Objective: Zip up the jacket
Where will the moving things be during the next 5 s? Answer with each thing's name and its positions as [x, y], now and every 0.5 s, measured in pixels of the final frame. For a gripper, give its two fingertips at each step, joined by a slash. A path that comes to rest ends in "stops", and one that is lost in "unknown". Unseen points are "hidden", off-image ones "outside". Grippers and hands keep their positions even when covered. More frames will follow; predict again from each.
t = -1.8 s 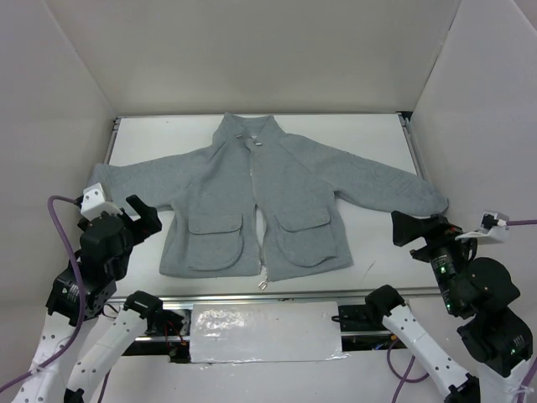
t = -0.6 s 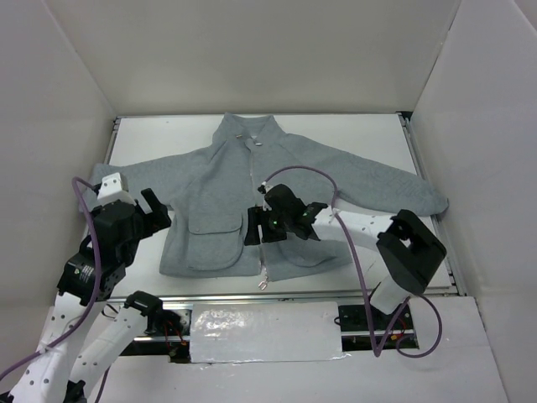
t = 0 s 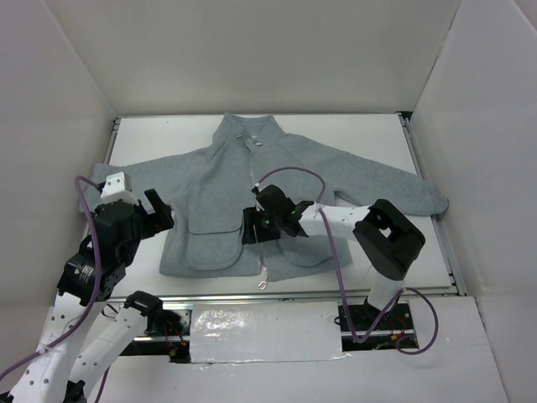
robot's left gripper: [137, 215]/[168, 206] [138, 215]/[169, 206] [176, 216]/[199, 215] [214, 245]/[224, 247] [213, 250]/[224, 251] [215, 255]/[223, 254] [222, 253]/[222, 253] [223, 252]/[223, 252] [215, 245]/[215, 245] stops
robot's right gripper: [243, 243]/[257, 241] [254, 252]/[254, 252] [234, 234]/[234, 234] [227, 233]/[227, 233] [222, 233]/[222, 233] [218, 235]/[218, 235] [216, 236]/[217, 236] [245, 229]/[257, 230] [273, 267]/[286, 265] [272, 270]/[283, 268] [272, 275]/[284, 273]

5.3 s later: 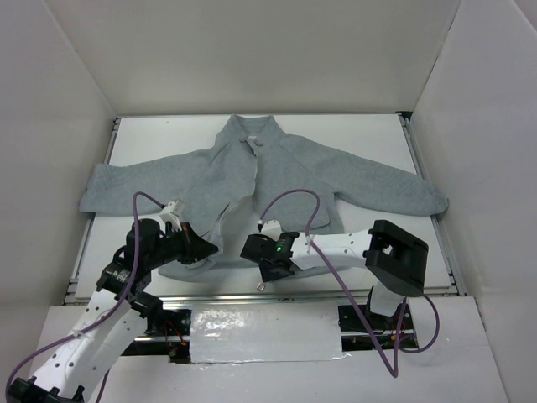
robot's left gripper: [216, 247]/[216, 247] [216, 247]/[216, 247] [219, 245]/[219, 245] [230, 233]/[230, 233] [238, 233]/[238, 233] stops
robot's right gripper: [269, 276]/[281, 273] [270, 276]/[270, 276] [270, 268]/[270, 268] [264, 259]/[264, 259] [258, 248]/[258, 248] [257, 246]/[257, 246] [256, 245]/[256, 245] stops

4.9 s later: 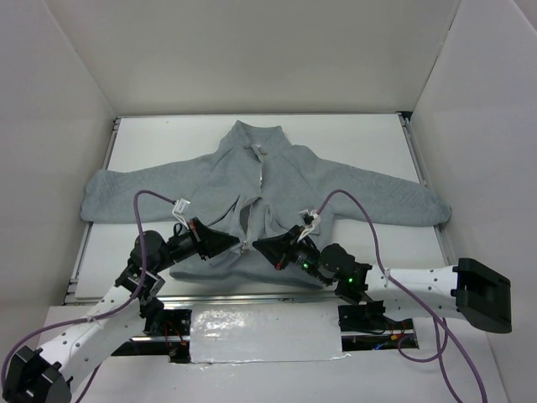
robot's right gripper: [253, 242]/[253, 242] [253, 245]/[253, 245] [253, 244]/[253, 244] [253, 241]/[253, 241] [253, 239]/[253, 239] [251, 243]/[251, 243] [251, 242]/[251, 242] [252, 241]/[252, 241] [252, 239]/[252, 239] [251, 234]/[251, 234] [249, 232]/[249, 232]

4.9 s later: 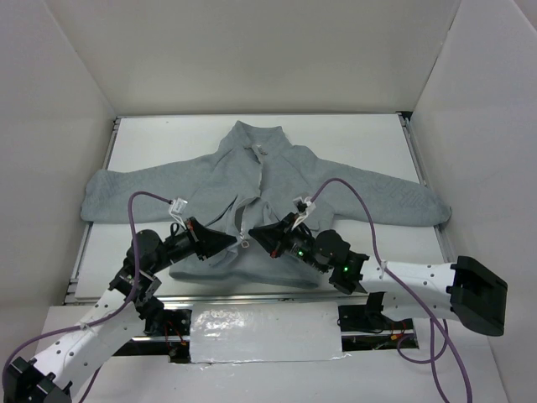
robot's left gripper: [235, 237]/[235, 237] [236, 257]/[236, 257] [235, 267]/[235, 267] [234, 268]/[234, 268] [234, 261]/[234, 261] [234, 258]/[234, 258] [235, 258]/[235, 258] [235, 258]/[235, 258] [236, 258]/[236, 258] [233, 257]/[233, 257] [233, 254]/[233, 254]
robot's right gripper: [250, 229]/[250, 229] [245, 250]/[245, 250] [251, 276]/[251, 276] [252, 276]/[252, 276] [254, 271]/[254, 271] [253, 268]/[253, 268] [253, 266]/[253, 266] [252, 265]/[252, 265] [250, 259]/[250, 259] [249, 261]/[249, 261] [250, 264]/[250, 264]

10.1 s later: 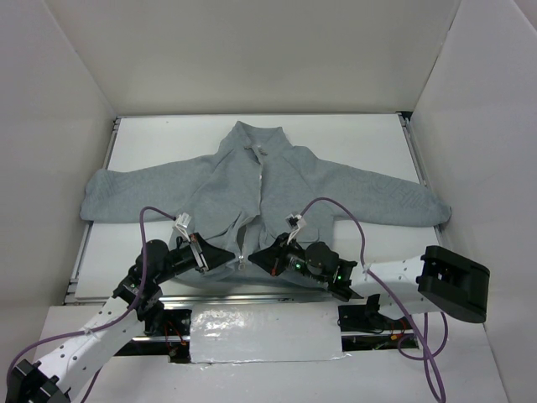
robot's left gripper: [233, 253]/[233, 253] [232, 252]/[232, 252] [232, 250]/[232, 250] [232, 250]/[232, 250] [233, 251]/[233, 251] [233, 252]/[233, 252] [233, 252]/[233, 252] [235, 262]/[235, 262] [238, 268]/[238, 268] [242, 274]/[242, 274] [243, 274]/[243, 274]
robot's right gripper: [249, 256]/[249, 256] [250, 259]/[250, 259] [250, 259]/[250, 259] [250, 258]/[250, 258] [250, 257]/[250, 257] [250, 255]/[250, 255] [247, 250]/[247, 250] [248, 257]/[248, 257] [251, 265]/[251, 265] [254, 272]/[254, 272] [255, 273]/[258, 273]

